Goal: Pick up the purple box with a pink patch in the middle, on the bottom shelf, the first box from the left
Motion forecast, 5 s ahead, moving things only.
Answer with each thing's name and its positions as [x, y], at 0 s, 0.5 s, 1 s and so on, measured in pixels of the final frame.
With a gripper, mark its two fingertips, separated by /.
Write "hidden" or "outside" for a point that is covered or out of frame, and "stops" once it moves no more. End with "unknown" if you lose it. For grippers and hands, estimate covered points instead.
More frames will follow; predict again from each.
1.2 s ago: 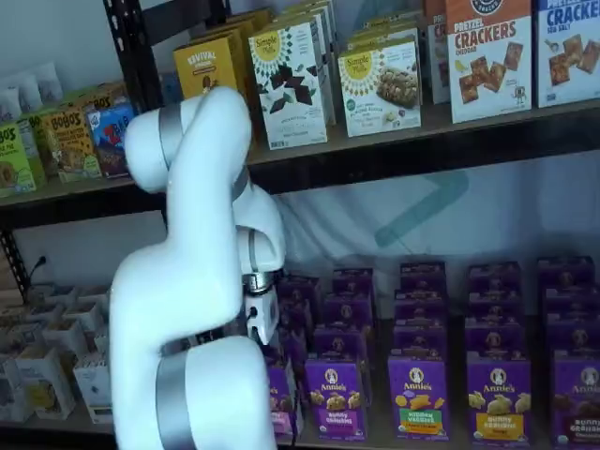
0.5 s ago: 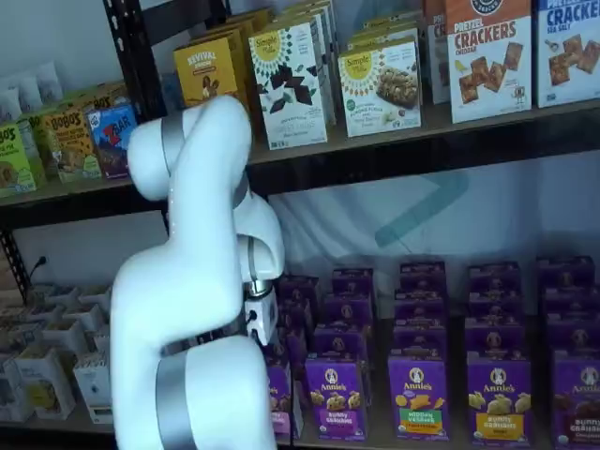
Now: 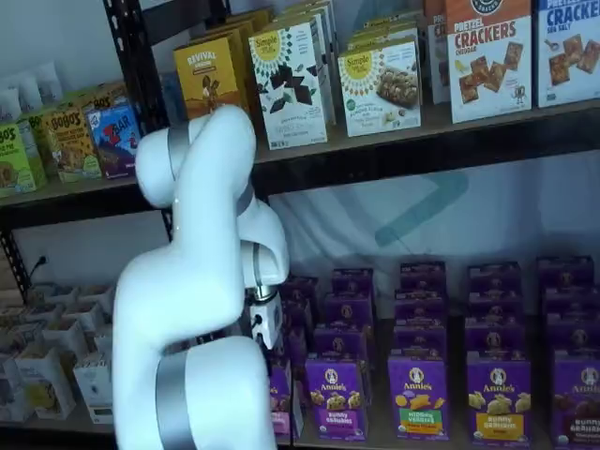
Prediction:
gripper: [267, 372]/[277, 345] [270, 375]/[280, 347] [270, 380]/[280, 353] [269, 389]/[279, 362] [269, 392]/[279, 365] [272, 390]/[280, 369] [272, 389]/[279, 371] [273, 389]/[279, 372] stops

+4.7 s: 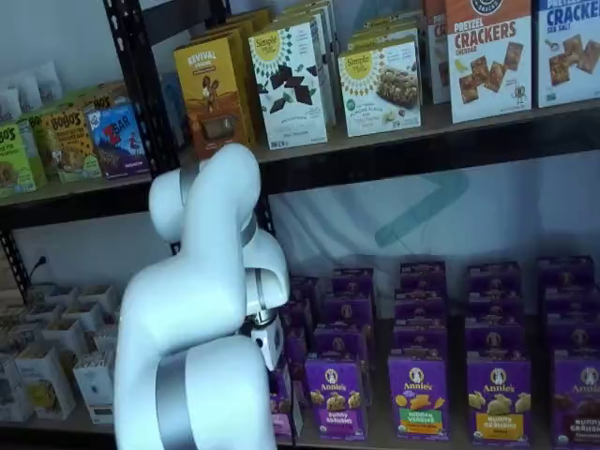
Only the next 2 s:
purple box with pink patch: [267, 398] [268, 401] [268, 403] [269, 407] [272, 410]

